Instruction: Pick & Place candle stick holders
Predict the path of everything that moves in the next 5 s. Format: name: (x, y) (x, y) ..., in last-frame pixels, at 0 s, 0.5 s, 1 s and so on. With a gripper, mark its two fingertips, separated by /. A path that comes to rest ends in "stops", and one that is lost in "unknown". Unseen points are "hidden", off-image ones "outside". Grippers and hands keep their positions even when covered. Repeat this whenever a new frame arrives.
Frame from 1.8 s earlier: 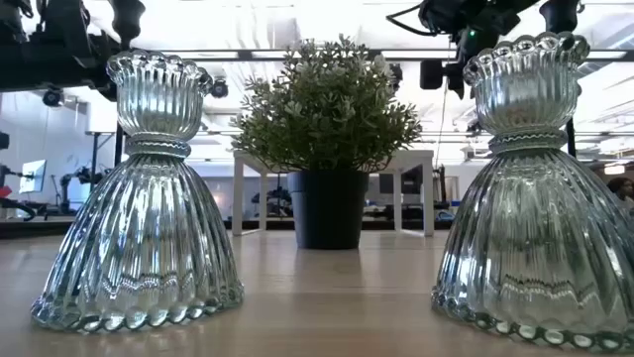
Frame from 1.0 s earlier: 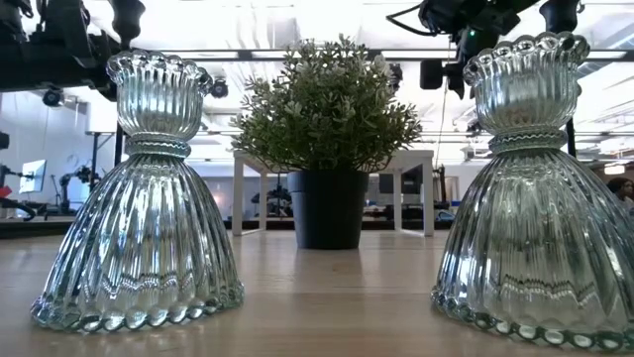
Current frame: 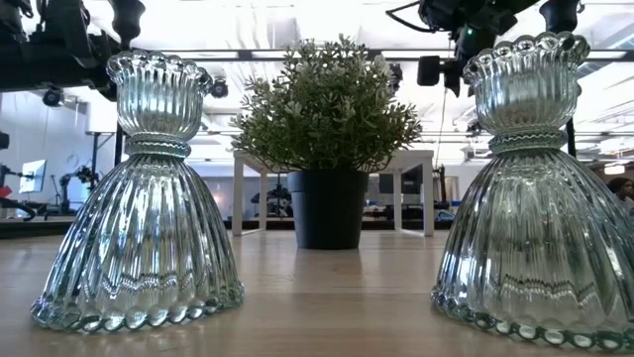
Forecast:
robot's right gripper: (457, 95)/(465, 95) (450, 78)/(454, 75) (472, 81)/(473, 81) (497, 98)/(499, 98) (496, 141)/(498, 141) (510, 180)/(514, 180) (498, 204)/(515, 207) (478, 191)/(504, 196) (469, 202)/(495, 204) (460, 210)/(485, 210) (458, 201)/(479, 199)

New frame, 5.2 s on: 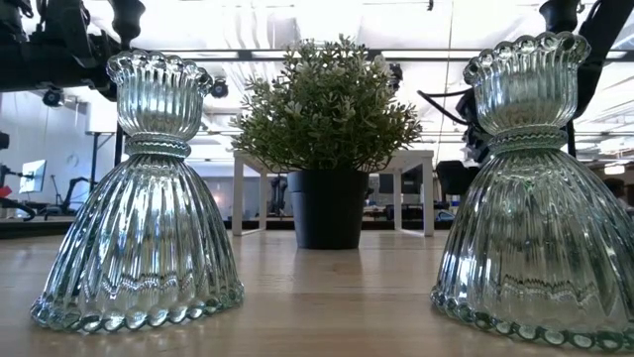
amber glass candle holder: hidden hidden (469, 120) (417, 109) (386, 103) hidden hidden hidden hidden hidden hidden
robot's right gripper: (462, 200)/(476, 199) (470, 187)/(482, 186) (451, 102)/(462, 104) (394, 82)/(402, 84) (372, 116)/(379, 118) (362, 137)/(369, 138) (367, 142)/(374, 144) (374, 142)/(380, 143) (373, 141)/(380, 142) (371, 140)/(380, 142) (367, 130)/(383, 135)

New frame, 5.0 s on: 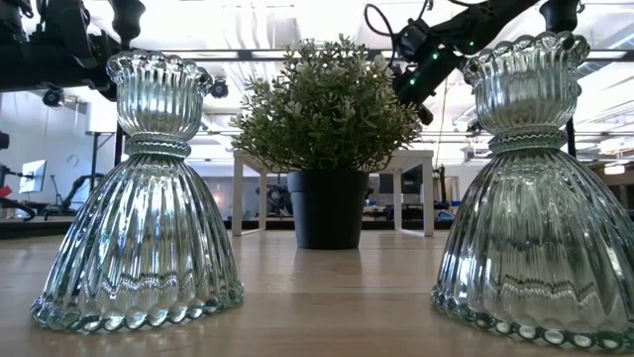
robot's right gripper: (367, 130)/(383, 135) (381, 61)/(397, 69) outside outside outside outside outside outside (594, 65)/(599, 80) (577, 88)/(586, 101) (548, 96)/(560, 106)

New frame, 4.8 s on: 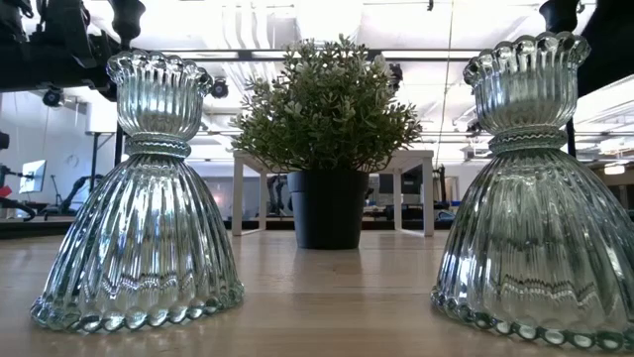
black metal candlestick holder: (569, 121) (571, 120) (555, 84) (521, 39) (463, 26) (400, 29) (366, 38) (351, 65) hidden hidden hidden
robot's right gripper: (558, 84)/(569, 97) (548, 100)/(555, 106) (541, 93)/(541, 94) (507, 33)/(507, 33) outside outside (359, 5)/(360, 5) (337, 53)/(337, 53) (343, 73)/(343, 74) (342, 85)/(342, 86) (342, 100)/(342, 100)

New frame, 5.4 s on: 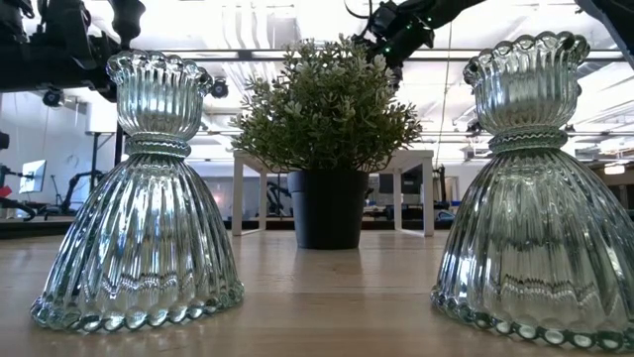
robot's right gripper: (344, 101)/(344, 101) (345, 101)/(345, 102) (350, 99)/(350, 100) (349, 101)/(349, 101) (348, 101)/(348, 101) (346, 99)/(350, 104) (346, 98)/(354, 107) (370, 85)/(377, 95) (411, 40)/(416, 55) (442, 70)/(444, 83) (417, 120)/(420, 125)

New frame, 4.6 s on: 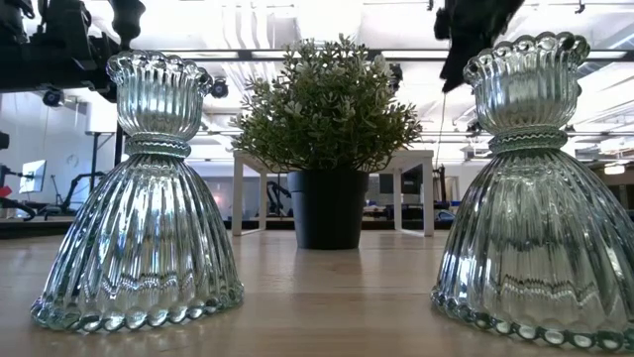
robot's left gripper: (164, 60)/(164, 60) (164, 60)/(164, 60) (164, 60)/(164, 60) (164, 60)/(164, 60) (165, 66)/(165, 66) (165, 70)/(165, 70) (165, 78)/(165, 78) (151, 89)/(151, 89) (157, 98)/(157, 98) (133, 115)/(133, 115) (121, 125)/(121, 124)
robot's right gripper: (439, 81)/(441, 93) (415, 128)/(419, 131) (401, 135)/(401, 135) (398, 137)/(398, 137) (400, 136)/(400, 136) (454, 117)/(454, 117) (475, 111)/(475, 111) (482, 139)/(482, 139) (477, 144)/(477, 144) (475, 140)/(475, 140) (471, 137)/(471, 138)

